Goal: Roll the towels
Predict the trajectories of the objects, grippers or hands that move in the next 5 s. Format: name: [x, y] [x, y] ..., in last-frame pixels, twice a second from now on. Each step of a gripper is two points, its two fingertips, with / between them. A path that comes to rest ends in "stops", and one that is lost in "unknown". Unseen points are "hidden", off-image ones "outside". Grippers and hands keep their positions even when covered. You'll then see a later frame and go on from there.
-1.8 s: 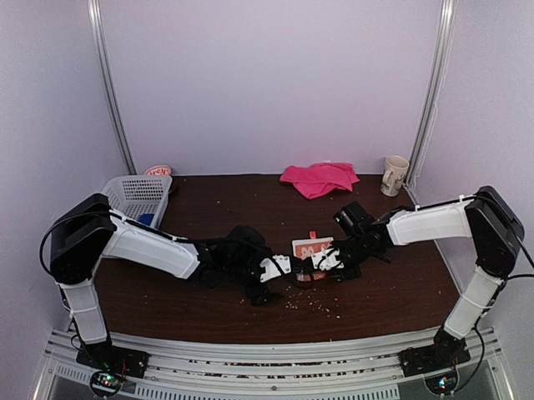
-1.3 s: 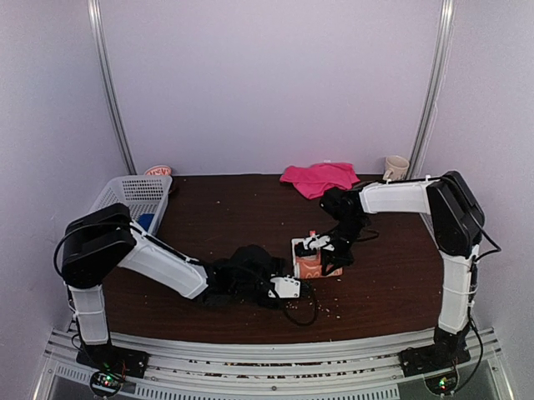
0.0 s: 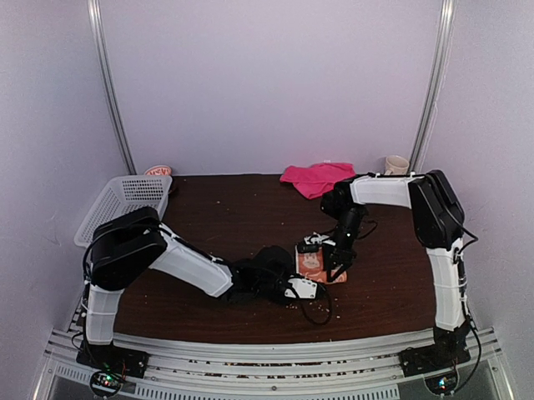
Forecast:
robot's left gripper: [303, 281]/[303, 283] [308, 285]/[308, 287] [309, 285]/[309, 287] [311, 282]/[311, 283] [311, 281]/[311, 282] [309, 279]/[310, 285] [285, 271]/[289, 293] [278, 253]/[284, 278] [294, 267]/[295, 291] [292, 270]/[292, 294] [299, 271]/[296, 299]
robot's right gripper: [331, 281]/[328, 274] [350, 275]/[345, 252] [349, 296]/[344, 264] [330, 295]/[326, 272] [332, 285]/[330, 269] [330, 278]/[330, 275] [330, 274]/[330, 272] [327, 277]/[327, 275] [327, 274]/[327, 273] [326, 272]/[326, 271] [325, 279]/[324, 278]

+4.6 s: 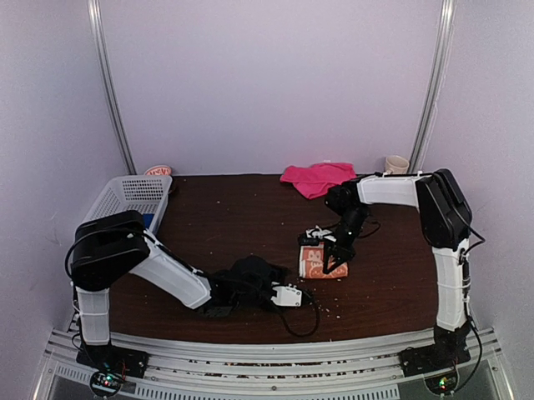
orange patterned towel: [323, 262] [321, 271] [321, 273] [323, 274] [325, 273] [329, 273] [333, 270] [331, 269] [329, 269] [326, 268] [325, 273]
robot's left gripper: [293, 270]/[292, 295] [301, 272]/[298, 301] [307, 271]/[305, 295] [308, 285]/[307, 288] [311, 287]/[311, 290] [314, 282]/[314, 285] [318, 278]/[318, 281] [317, 277]/[317, 280] [315, 273]/[316, 281] [290, 264]/[299, 285] [279, 252]/[292, 275]
robot's right gripper: [325, 273]/[325, 271] [325, 282]/[325, 281] [325, 285]/[325, 285] [327, 287]/[324, 282] [351, 266]/[345, 250] [362, 286]/[358, 258] [340, 288]/[336, 263] [335, 281]/[333, 263] [332, 274]/[332, 269] [333, 275]/[331, 270] [333, 281]/[330, 276]

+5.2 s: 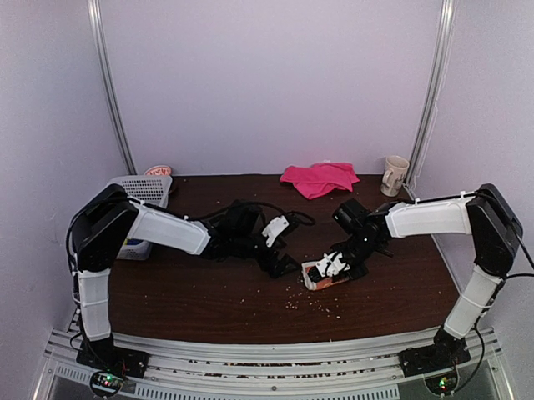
orange patterned towel: [325, 274] [328, 278] [329, 278] [329, 277] [329, 276] [329, 275] [329, 275] [323, 272] [313, 267] [298, 256] [227, 182]
robot's left gripper: [285, 246]/[299, 268] [301, 252]/[313, 267] [307, 261]/[315, 274] [314, 269]/[318, 278] [316, 269]/[323, 278] [309, 263]/[320, 276] [316, 267]/[324, 279] [317, 274]/[321, 280] [318, 275]/[318, 276] [290, 261]/[292, 262] [216, 186]/[218, 187]
robot's right gripper: [333, 281]/[331, 276] [335, 281]/[332, 277] [335, 279]/[332, 276] [335, 279]/[332, 275] [335, 277]/[332, 273] [335, 277]/[332, 273] [334, 277]/[331, 273] [334, 277]/[331, 273] [339, 278]/[329, 261] [357, 251]/[352, 216] [350, 254]/[352, 219]

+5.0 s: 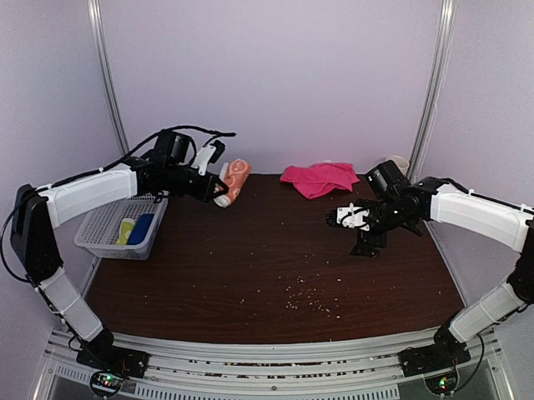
orange patterned towel: [233, 182] [145, 181] [127, 200] [110, 219] [110, 228] [113, 232] stops
robot's left gripper: [224, 189]/[226, 190] [140, 188]/[142, 188] [117, 210]/[119, 210] [104, 226]/[107, 226] [106, 235]/[108, 235] [112, 240]/[114, 240] [103, 241]/[114, 240] [96, 232]/[112, 230] [107, 238]/[117, 236] [117, 235]/[118, 234] [111, 241]/[119, 238]
robot's right gripper: [351, 254]/[353, 219] [337, 258]/[341, 224] [328, 272]/[329, 238] [327, 279]/[326, 245] [327, 281]/[325, 247] [328, 283]/[325, 249] stops

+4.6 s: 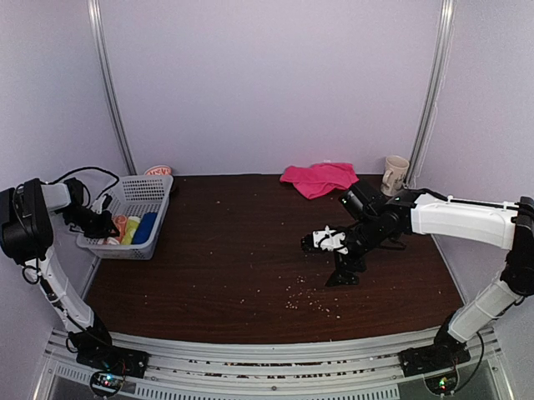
robot's left gripper: [118, 234]/[119, 234] [109, 241]/[119, 239] [100, 222]/[111, 220] [117, 232]/[125, 231] [112, 235]/[122, 234] [107, 237]/[119, 236] [108, 240]/[121, 240] [113, 240]/[118, 240] [118, 239]/[125, 239] [117, 240]/[129, 239] [105, 222]/[128, 220]

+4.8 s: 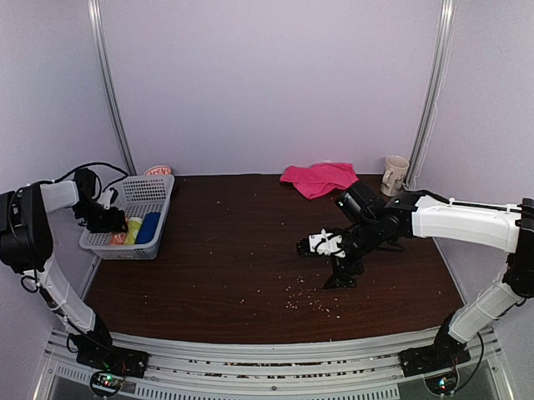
pink towel: [320, 178] [320, 178] [320, 178] [320, 178] [319, 178] [318, 178] [317, 179] [316, 179] [316, 183] [324, 202] [331, 221]
robot's left gripper: [110, 231]/[128, 230] [112, 204]/[137, 205] [173, 191]/[201, 203] [187, 210]/[215, 223] [177, 223]/[205, 230] [165, 227]/[194, 232] [162, 224]/[191, 228] [167, 221]/[196, 226] [186, 204]/[215, 212] [209, 197]/[238, 212] [239, 221]/[264, 239]
robot's right gripper: [323, 288]/[318, 253] [323, 265]/[331, 231] [332, 185]/[356, 168] [328, 178]/[352, 168] [337, 182]/[361, 177] [338, 177]/[359, 182] [337, 182]/[354, 189] [343, 186]/[344, 187] [337, 177]/[338, 177] [322, 159]/[323, 159] [344, 186]/[345, 186]

